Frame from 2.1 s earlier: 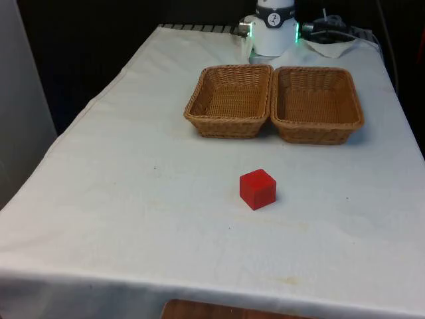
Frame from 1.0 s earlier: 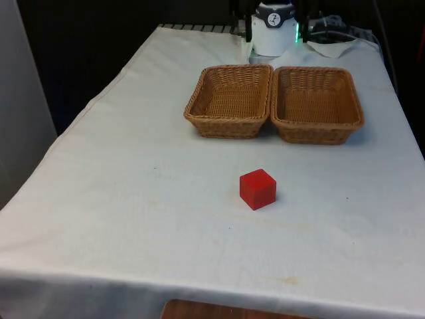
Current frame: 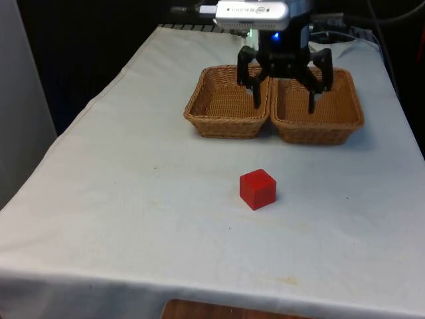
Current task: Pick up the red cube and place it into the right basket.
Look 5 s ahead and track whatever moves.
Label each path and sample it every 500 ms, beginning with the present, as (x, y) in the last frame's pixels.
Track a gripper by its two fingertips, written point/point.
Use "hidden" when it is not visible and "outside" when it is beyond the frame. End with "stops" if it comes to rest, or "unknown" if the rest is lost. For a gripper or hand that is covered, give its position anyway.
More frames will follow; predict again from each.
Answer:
red cube: (258, 189) (258, 189) (258, 189) (258, 189) (258, 189) (258, 190) (259, 187) (260, 177) (262, 149) (264, 116) (268, 82)
black two-finger gripper: (258, 108)/(311, 113) (258, 115)/(308, 124) (255, 138)/(303, 152) (252, 156)/(295, 175) (249, 175)/(287, 198) (247, 188)/(277, 211) (248, 185)/(269, 205) (250, 175)/(270, 195) (252, 148)/(274, 166) (252, 116)/(276, 133) (256, 83)/(281, 98)

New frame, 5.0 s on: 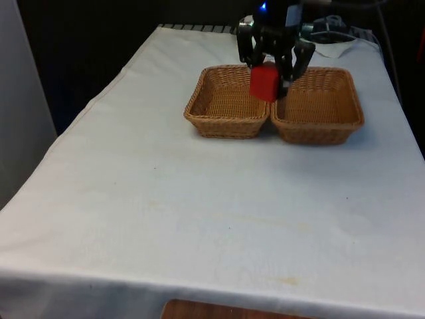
red cube: (268, 82) (268, 62) (266, 59) (255, 58) (244, 57) (236, 66) (239, 78) (235, 87) (232, 95) (230, 100) (230, 100)
black two-finger gripper: (256, 83)/(281, 98) (256, 66)/(282, 78) (254, 62)/(281, 74) (243, 60)/(268, 72) (232, 60)/(257, 70) (225, 69)/(250, 79) (228, 81)/(251, 90) (225, 88)/(247, 98) (222, 95)/(242, 105) (215, 92)/(250, 101) (217, 85)/(253, 92)

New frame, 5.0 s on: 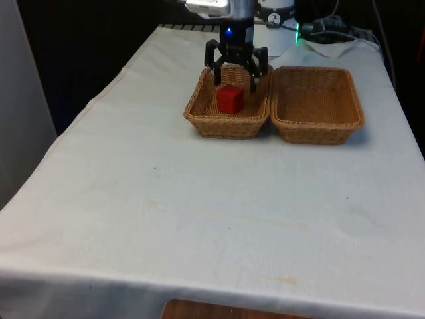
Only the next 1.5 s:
black two-finger gripper: (217, 85)/(253, 92) (218, 81)/(256, 87) (218, 78)/(259, 82) (218, 74)/(262, 77)

